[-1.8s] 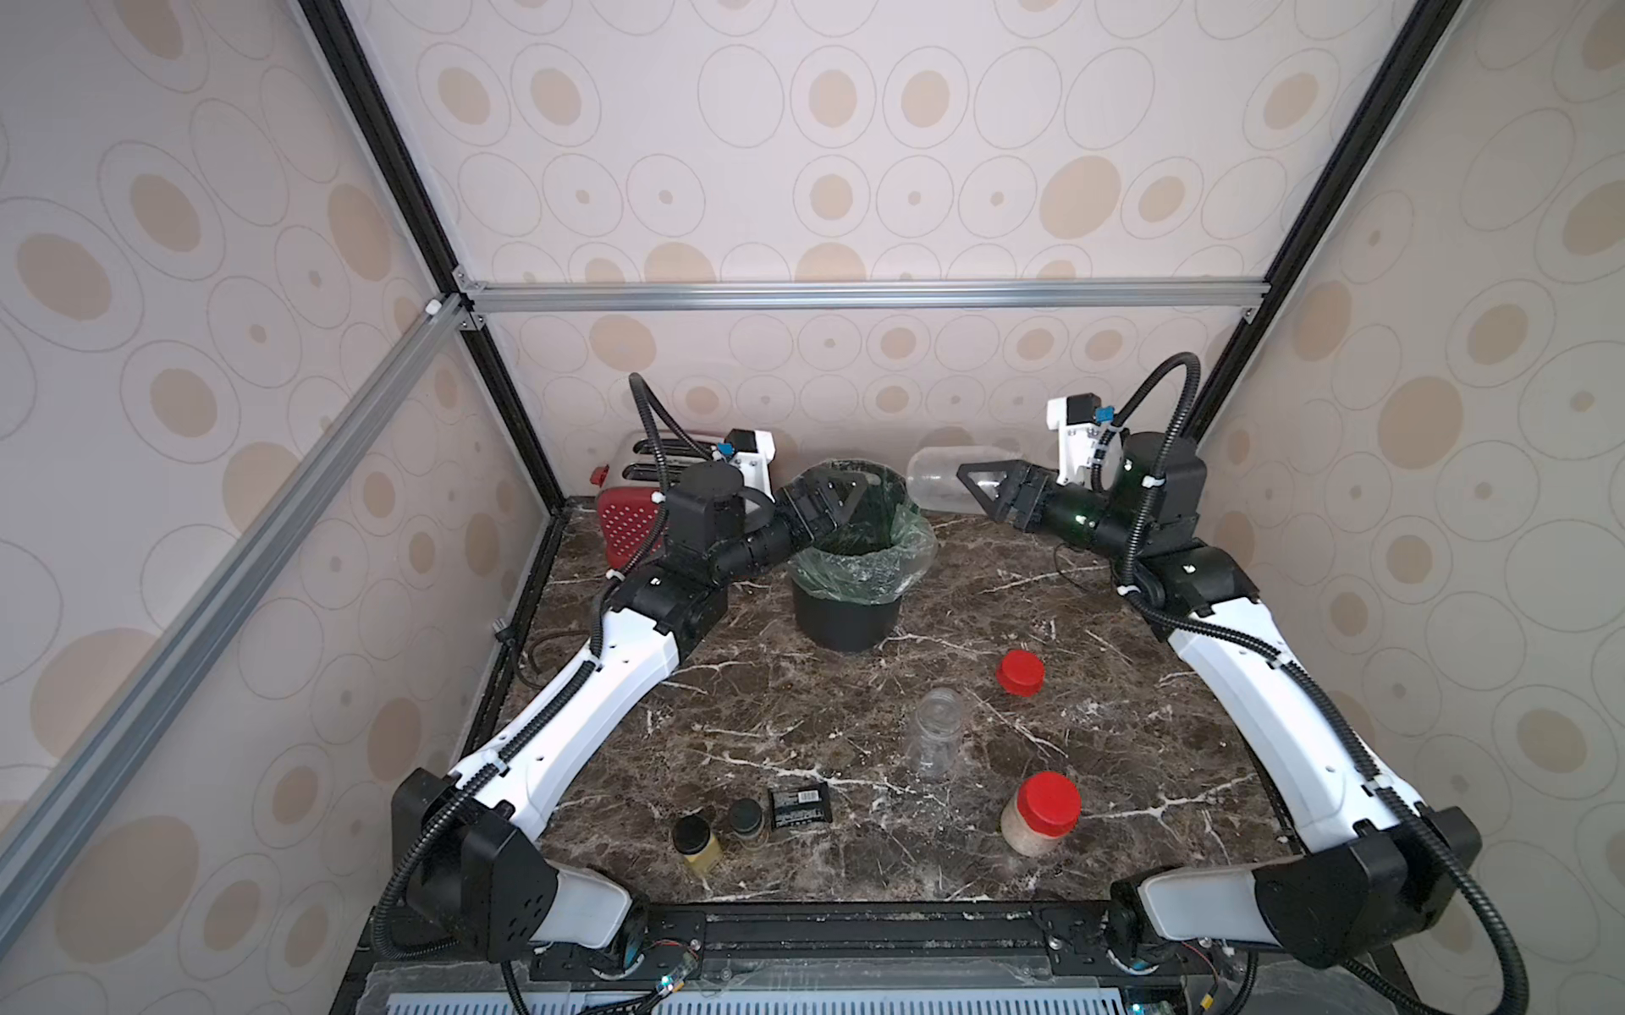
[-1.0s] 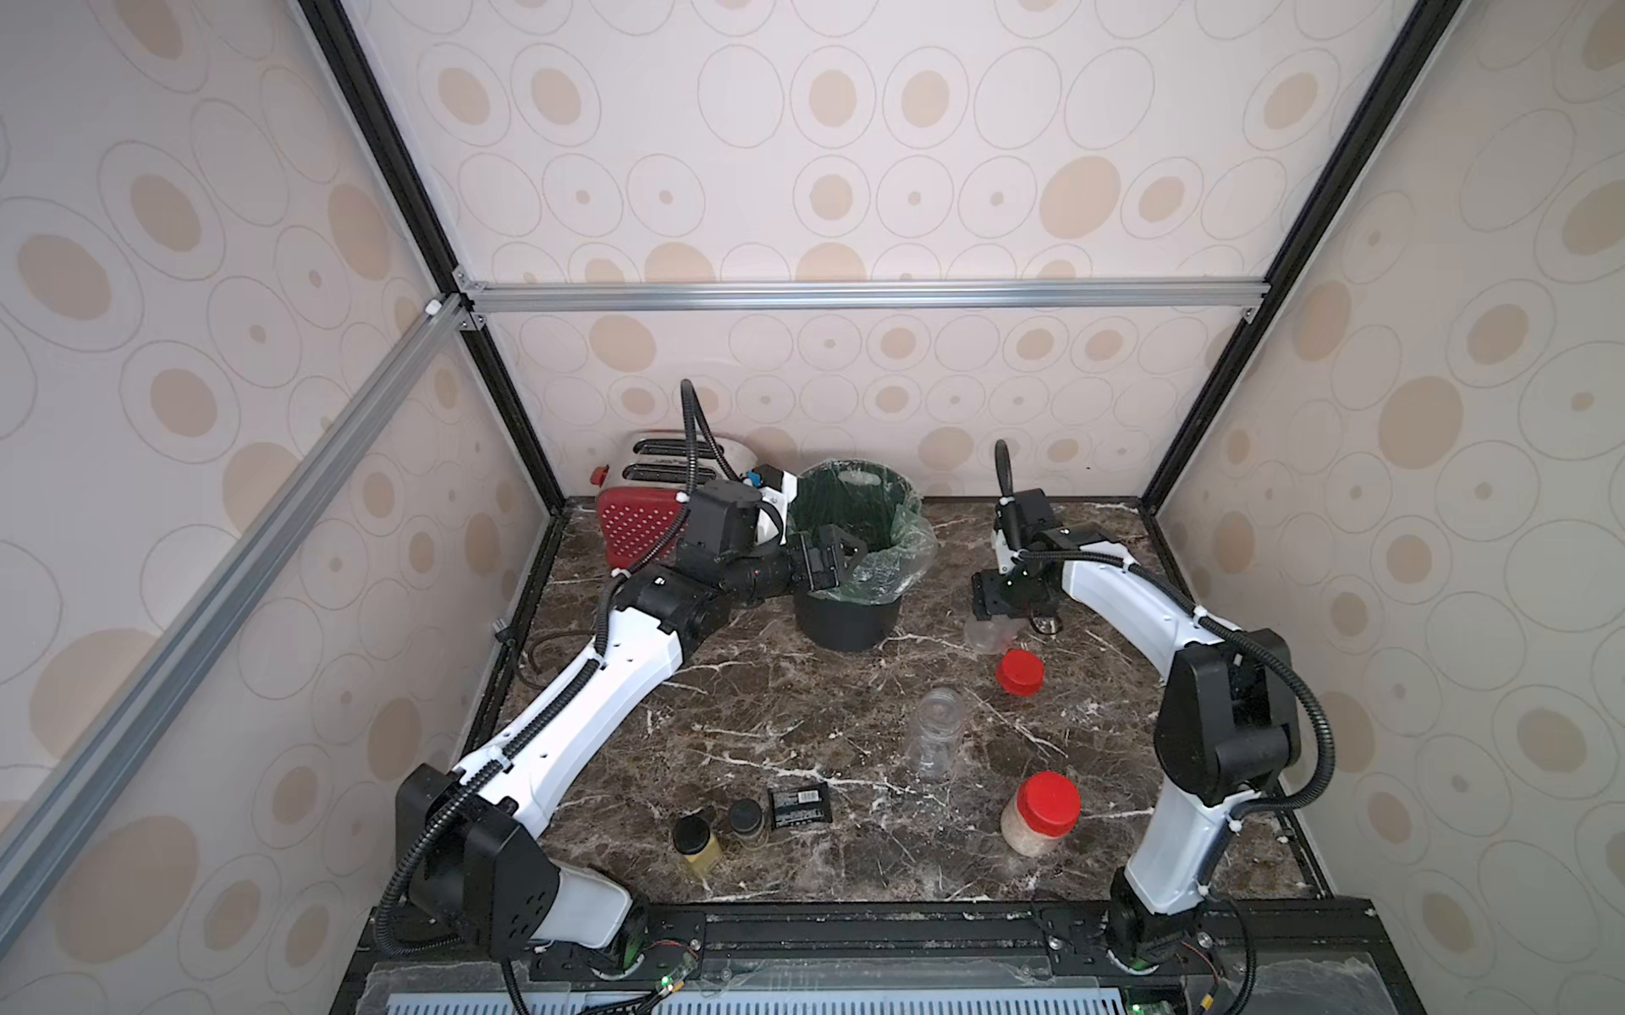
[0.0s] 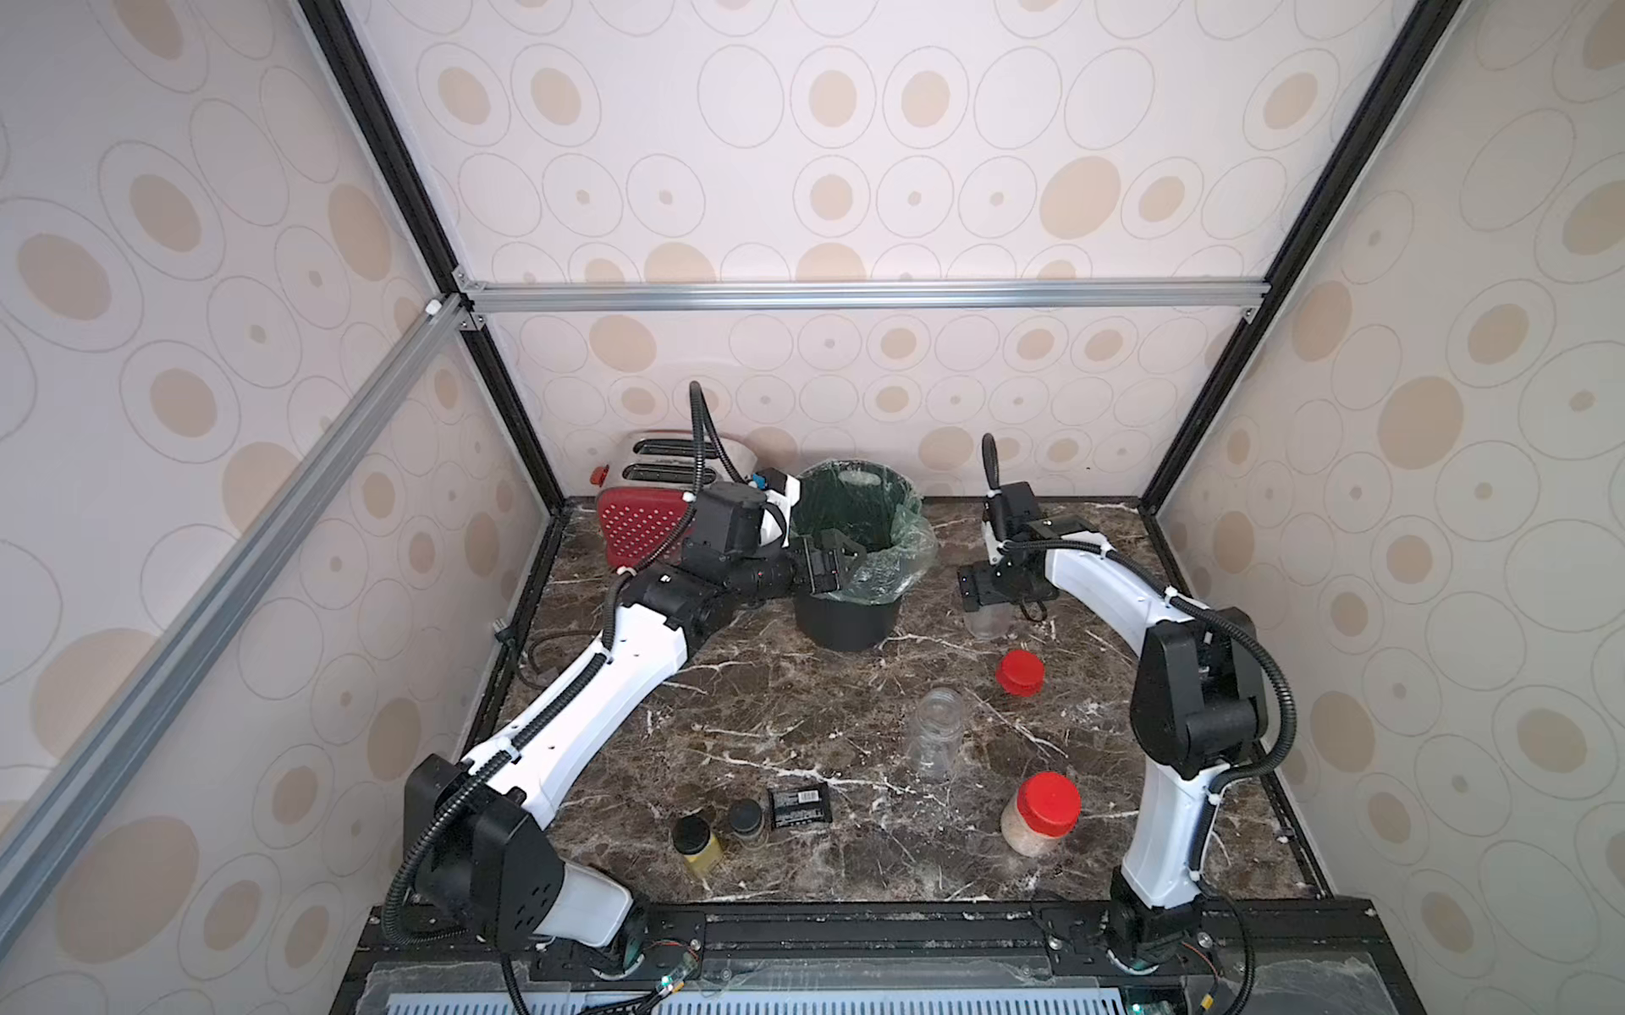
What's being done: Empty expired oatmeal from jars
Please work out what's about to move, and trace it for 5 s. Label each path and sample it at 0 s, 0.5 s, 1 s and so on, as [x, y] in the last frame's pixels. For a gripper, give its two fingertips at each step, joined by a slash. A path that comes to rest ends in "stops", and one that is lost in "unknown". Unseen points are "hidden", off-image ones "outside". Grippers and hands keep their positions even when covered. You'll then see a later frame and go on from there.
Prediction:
clear oatmeal jar: [1039, 817] [1039, 817] [1039, 817] [1039, 817] [1020, 795] [979, 748] [938, 700] [902, 671] [886, 666] [880, 660] [873, 654]
red jar lid: [1049, 802] [1049, 802] [1049, 802] [1049, 805] [1035, 784] [1005, 735] [975, 686] [942, 654] [926, 646] [919, 638] [911, 629]
robot's left gripper: [808, 564]/[864, 555] [800, 575]/[860, 571] [808, 647]/[871, 655] [802, 652]/[865, 662] [804, 654]/[867, 666] [815, 640]/[876, 661] [871, 645]/[920, 708] [873, 631]/[916, 703] [863, 628]/[903, 695] [857, 631]/[891, 685] [853, 626]/[887, 678]
robot's right gripper: [968, 599]/[1024, 592] [982, 589]/[1050, 580] [1015, 761]/[1082, 760] [1009, 802]/[1087, 803] [1008, 814]/[1069, 815] [1012, 785]/[1070, 780] [954, 698]/[1002, 688] [887, 662]/[924, 655] [875, 652]/[910, 647] [868, 651]/[909, 645] [881, 633]/[927, 627]

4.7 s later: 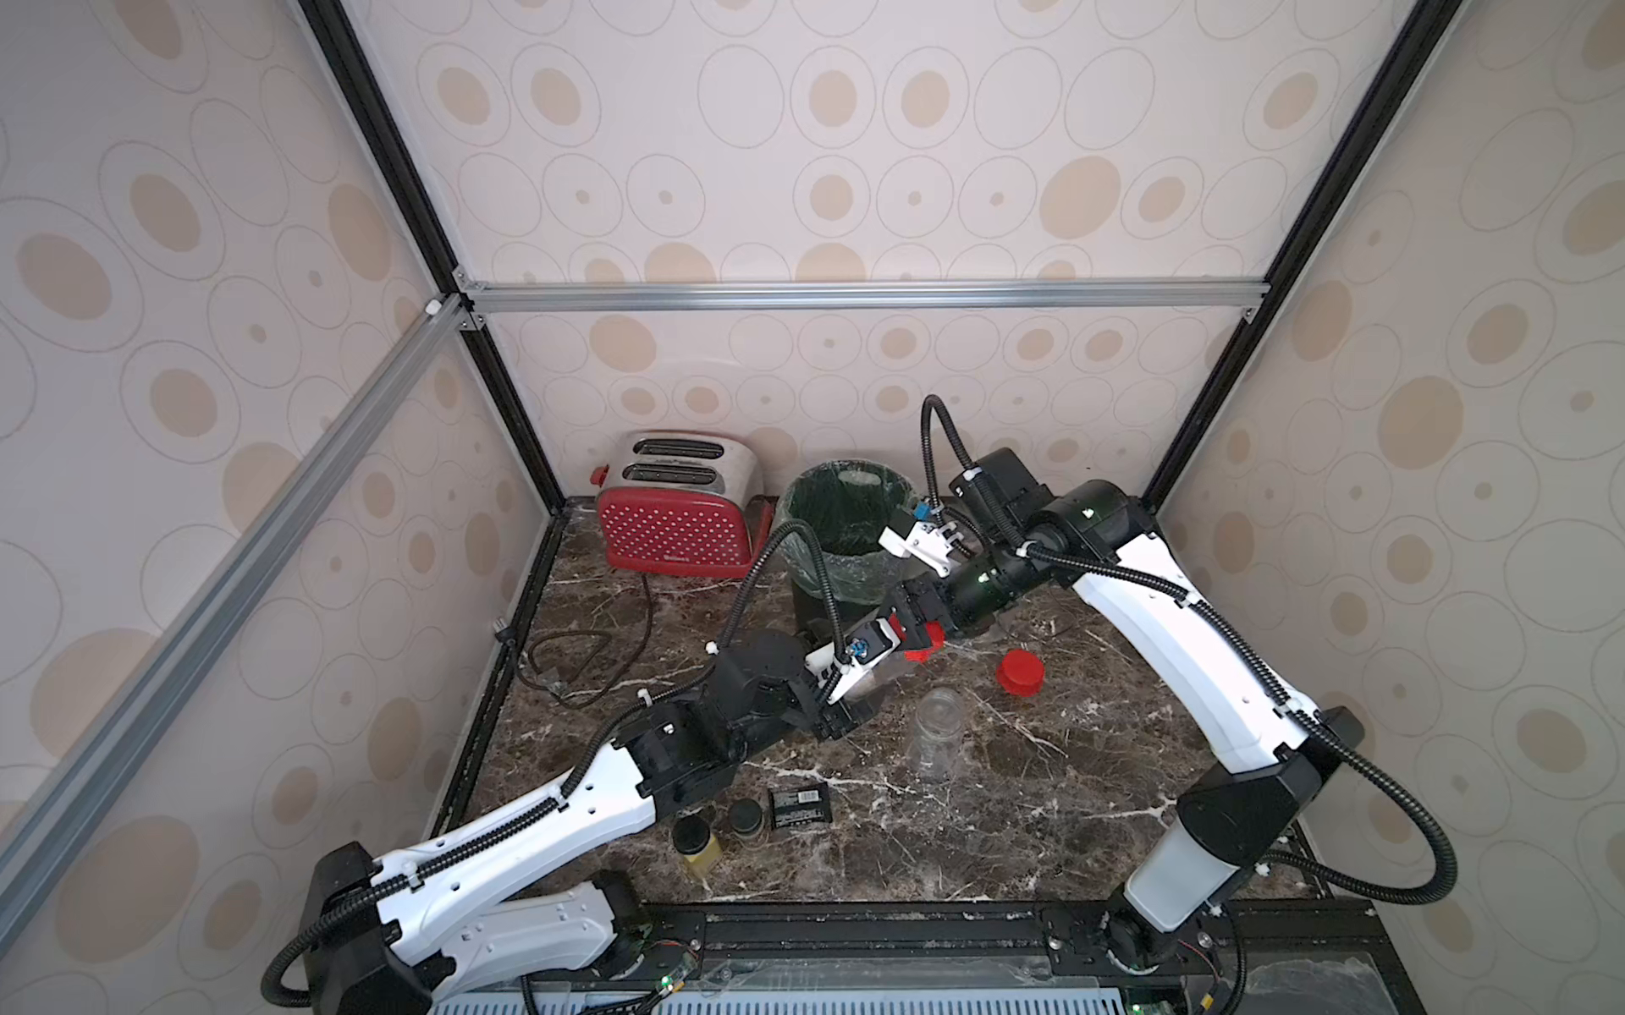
clear oatmeal jar: [878, 657] [871, 652] [863, 646] [861, 650] [866, 640] [867, 632] [863, 628] stops
red jar lid: [917, 634] [908, 627] [899, 619] [899, 622] [901, 612] [899, 603] stops
robot's left gripper: [855, 629]/[889, 681] [851, 627]/[886, 678] [846, 625]/[882, 676] [846, 626]/[883, 678] [848, 616]/[887, 664] [850, 609]/[890, 655] [844, 606]/[885, 651] [853, 610]/[893, 657] [849, 597]/[890, 640] stops
robot's right gripper: [867, 646]/[912, 639] [883, 631]/[927, 627] [886, 629]/[912, 622] [879, 636]/[896, 600] [886, 609]/[927, 599] [884, 600]/[914, 597] [879, 608]/[892, 580] [874, 603]/[887, 545] [884, 558]/[929, 545] [873, 583]/[917, 570] [873, 590]/[905, 578]

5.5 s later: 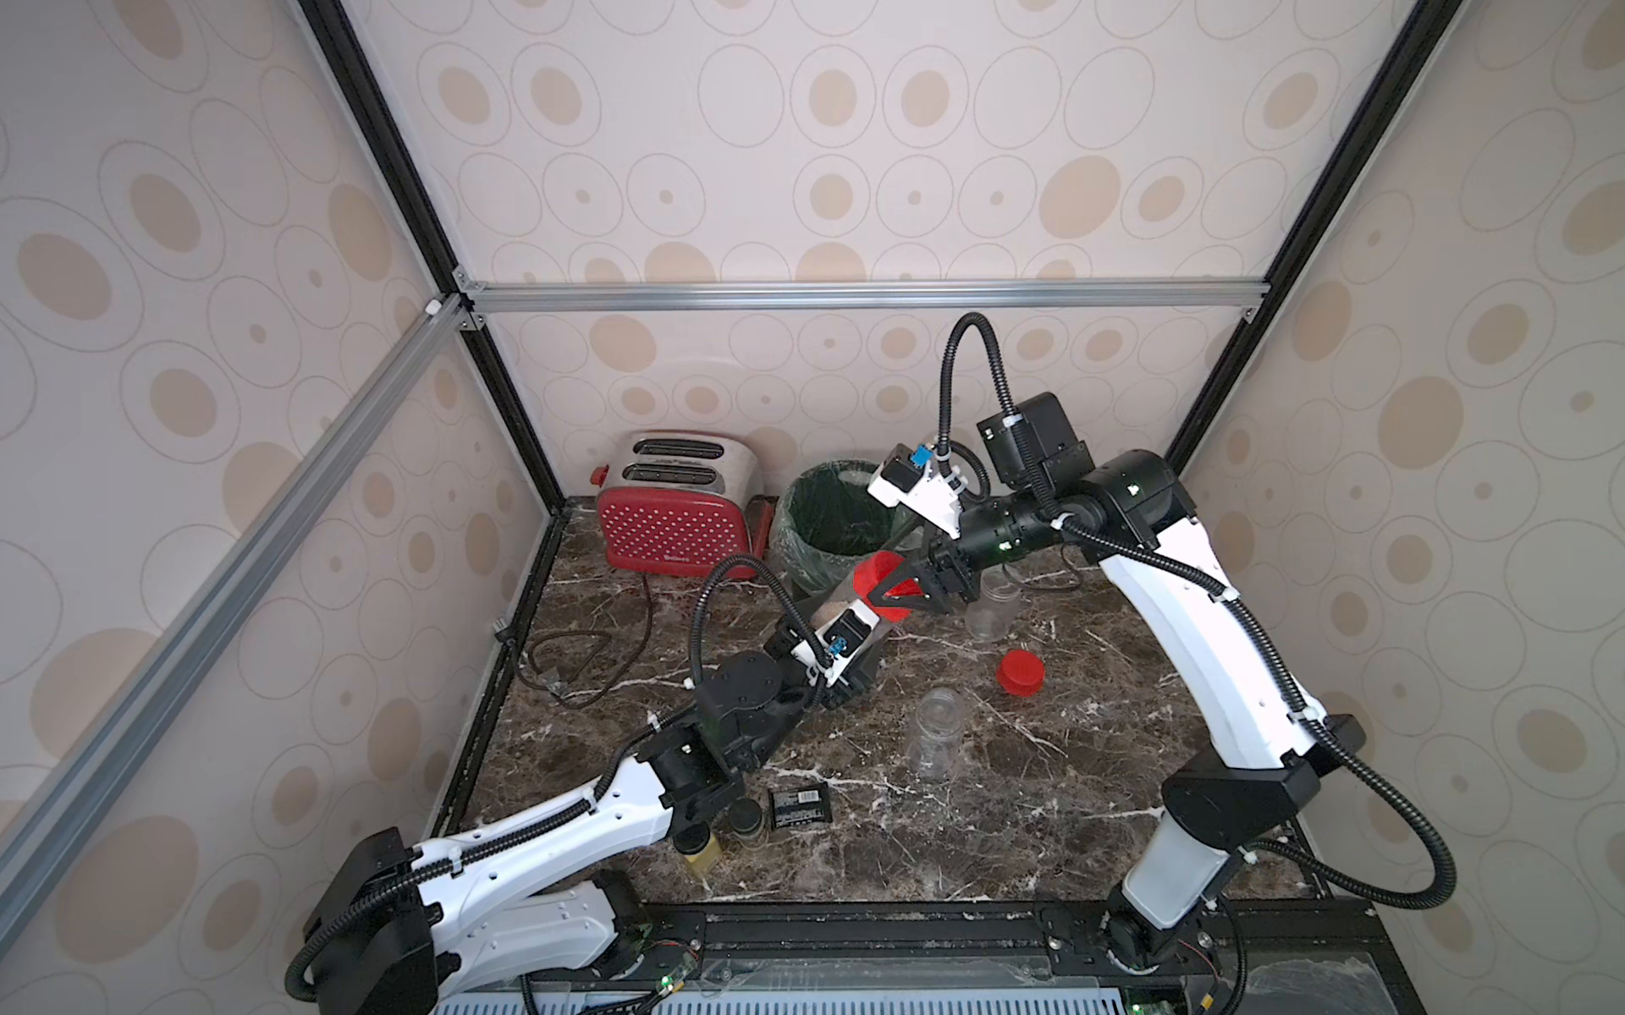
robot's right gripper: [871, 598]/[880, 560] [875, 619]/[869, 557] [883, 592]/[882, 515] [883, 534]/[925, 515] [871, 560]/[915, 546] [869, 575]/[910, 560] [874, 576]/[904, 557] [882, 603]/[889, 558] [891, 629]/[889, 549] [894, 534]/[933, 500] [876, 571]/[922, 550]

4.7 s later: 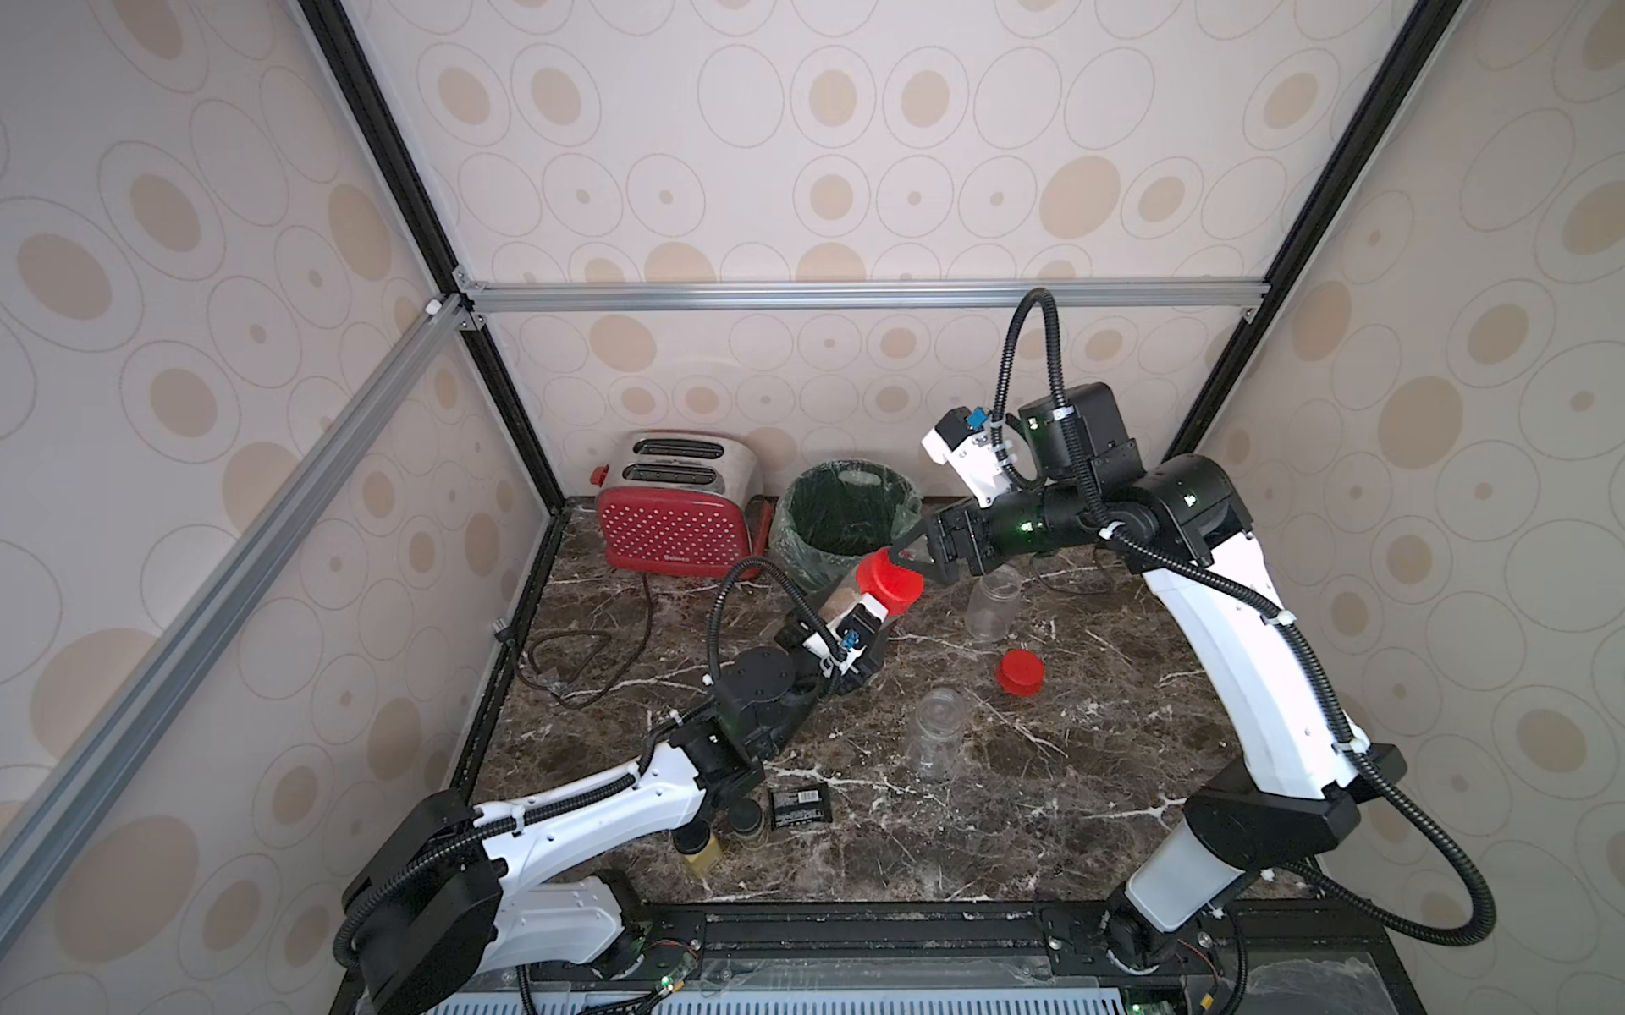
clear oatmeal jar: [863, 606] [862, 603] [861, 600] [861, 584] [863, 587] [862, 591] [859, 595] [861, 596] [866, 595] [887, 582] [907, 567]
red jar lid: [891, 581] [889, 578] [887, 574] [891, 553] [920, 560] [953, 623] [988, 723] [997, 747] stops
robot's left gripper: [843, 579]/[886, 617] [843, 575]/[887, 613] [840, 575]/[883, 613] [837, 567]/[883, 604] [839, 571]/[884, 609] [832, 577]/[877, 615] [830, 582]/[875, 620] [831, 584]/[876, 623] [834, 583]/[878, 621] [859, 570]/[902, 611] [884, 559]/[925, 601]
robot's right gripper: [890, 555]/[936, 533] [865, 580]/[909, 559] [863, 579]/[897, 562] [875, 569]/[888, 533] [883, 556]/[898, 521] [957, 655]/[997, 648] [973, 718]/[1013, 729] [976, 737]/[1014, 753] [980, 725]/[1026, 744] [980, 654]/[1024, 662] [932, 625]/[967, 607]

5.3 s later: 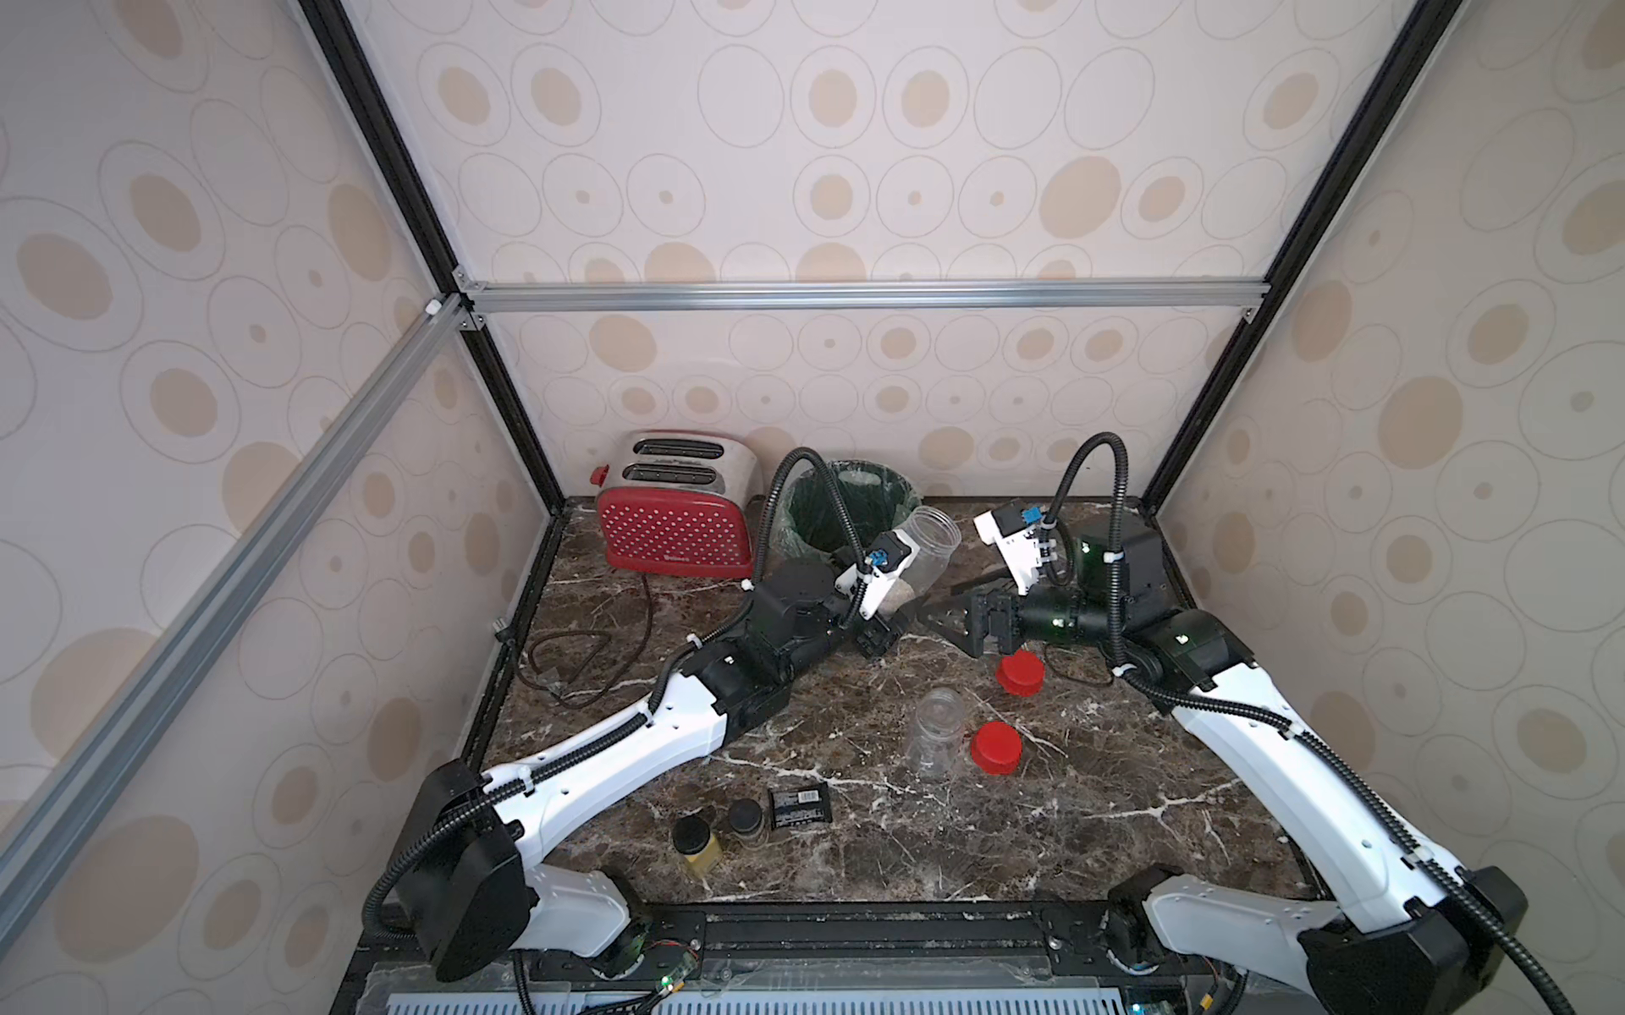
clear oatmeal jar: [909, 561] [914, 561] [906, 556] [902, 543] [897, 530] [892, 521] [886, 522] [872, 523] [859, 512] [853, 502] [850, 515]
robot's left gripper: [888, 556]/[928, 597] [894, 556]/[931, 599] [882, 554]/[922, 597] [867, 529]/[925, 589] [867, 521]/[917, 576] [867, 523]/[908, 569] [859, 523]/[901, 566] [847, 527]/[889, 568] [826, 506]/[872, 546] [818, 500]/[866, 535] [799, 499]/[850, 526]
robot's right gripper: [918, 613]/[950, 593] [898, 589]/[927, 569] [883, 566]/[903, 555] [888, 523]/[901, 536] [888, 512]/[898, 532] [883, 512]/[892, 534] [877, 511]/[885, 534] [873, 516]/[887, 540] [896, 525]/[918, 537] [911, 522]/[950, 507] [899, 534]/[938, 492]

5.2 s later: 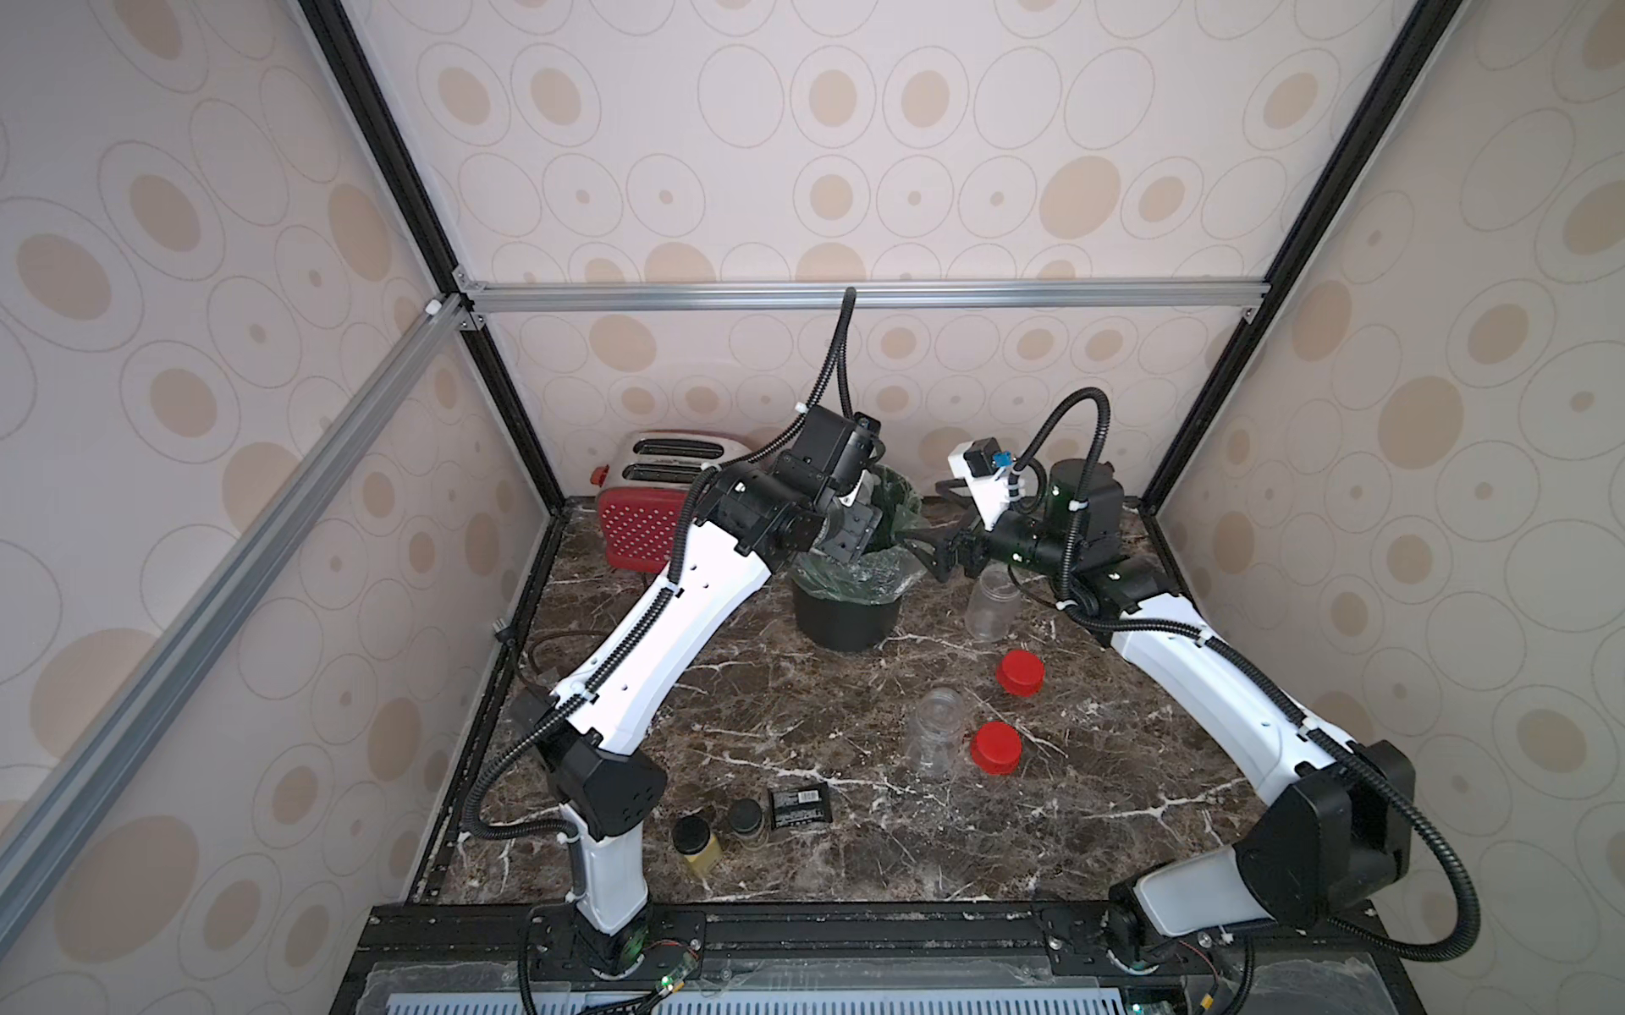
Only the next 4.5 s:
clear oatmeal jar: [848, 520] [830, 520] [839, 520] [845, 515] [855, 513] [841, 500] [837, 502] [850, 497] [857, 491] [861, 489]
robot's left gripper: [806, 499]/[856, 524] [795, 507]/[847, 521] [817, 518]/[870, 519] [816, 520]/[863, 502] [832, 523]/[868, 491] [818, 501]/[857, 472] [807, 506]/[850, 482] [835, 513]/[864, 472] [842, 513]/[861, 464] [852, 514]/[864, 462]
robot's right gripper: [896, 533]/[936, 489] [893, 532]/[931, 486] [886, 544]/[918, 487] [887, 554]/[916, 490] [886, 564]/[909, 495] [886, 563]/[908, 494] [883, 577]/[902, 509] [876, 551]/[897, 479] stops

